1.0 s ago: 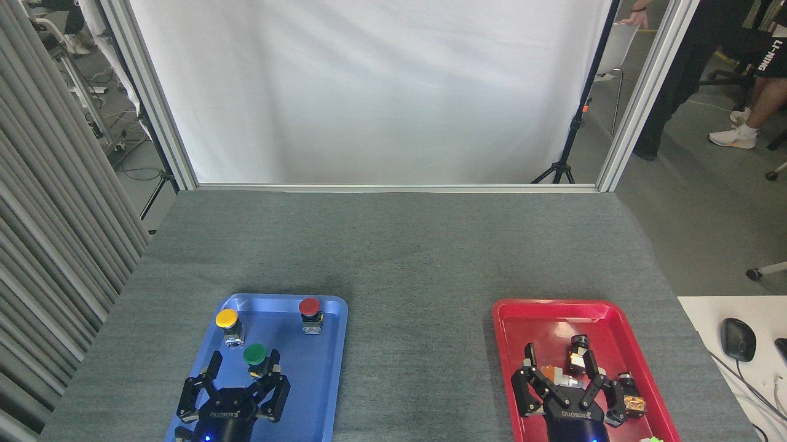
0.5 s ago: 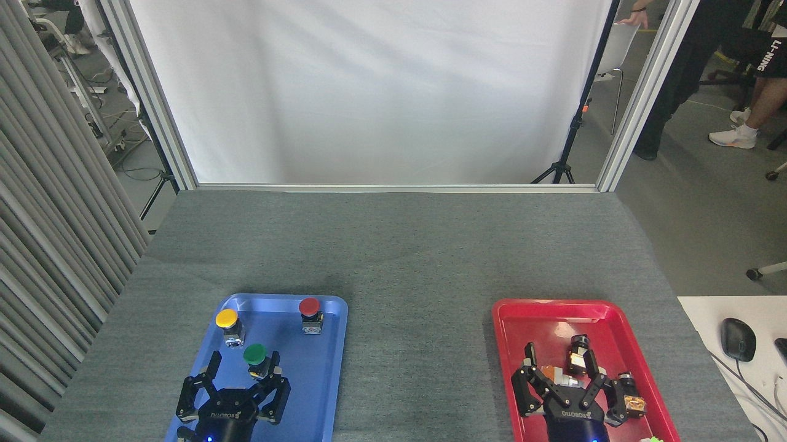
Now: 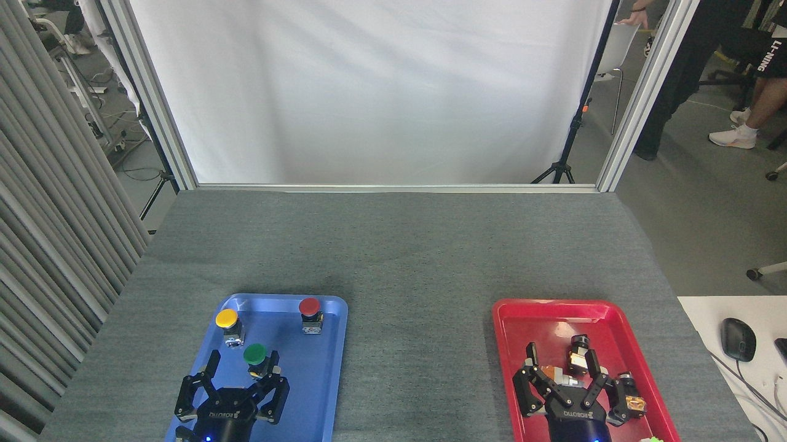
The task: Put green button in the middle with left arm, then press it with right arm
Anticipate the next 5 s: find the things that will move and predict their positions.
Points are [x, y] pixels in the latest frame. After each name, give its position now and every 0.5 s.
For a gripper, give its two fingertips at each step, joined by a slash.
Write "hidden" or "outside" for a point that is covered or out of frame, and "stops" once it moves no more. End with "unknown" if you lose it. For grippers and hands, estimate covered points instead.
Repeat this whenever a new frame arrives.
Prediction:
green push button: [258, 362] [258, 362] [258, 362] [258, 362] [258, 362] [258, 362] [258, 362] [265, 362] [297, 339] [382, 340] [422, 354]
robot's left gripper: [216, 349]/[270, 348] [216, 347]/[270, 346] [216, 346]/[270, 345] [216, 345]/[270, 344] [219, 349]/[272, 349] [228, 372]/[277, 373] [240, 358]/[284, 360] [259, 357]/[271, 357] [289, 343]/[289, 343] [404, 336]/[404, 336] [420, 349]/[440, 365]

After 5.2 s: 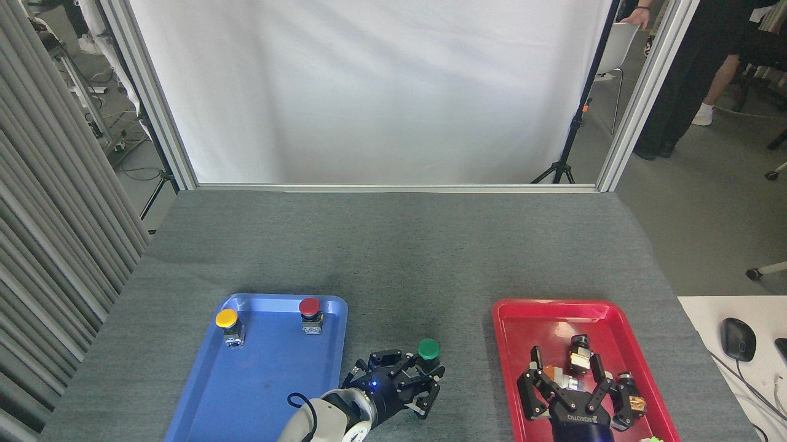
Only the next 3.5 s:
robot's left gripper: [414, 345]/[449, 373] [395, 331]/[436, 357] [247, 348]/[300, 349] [221, 355]/[274, 351] [208, 353]/[263, 349] [207, 344]/[262, 341] [184, 341]/[240, 336] [185, 342]/[239, 335]
robot's right gripper: [591, 356]/[537, 350] [588, 356]/[533, 351] [583, 358]/[530, 354] [553, 355]/[508, 353] [466, 334]/[451, 335] [432, 340]/[425, 341] [434, 342]/[431, 343] [504, 330]/[453, 331]

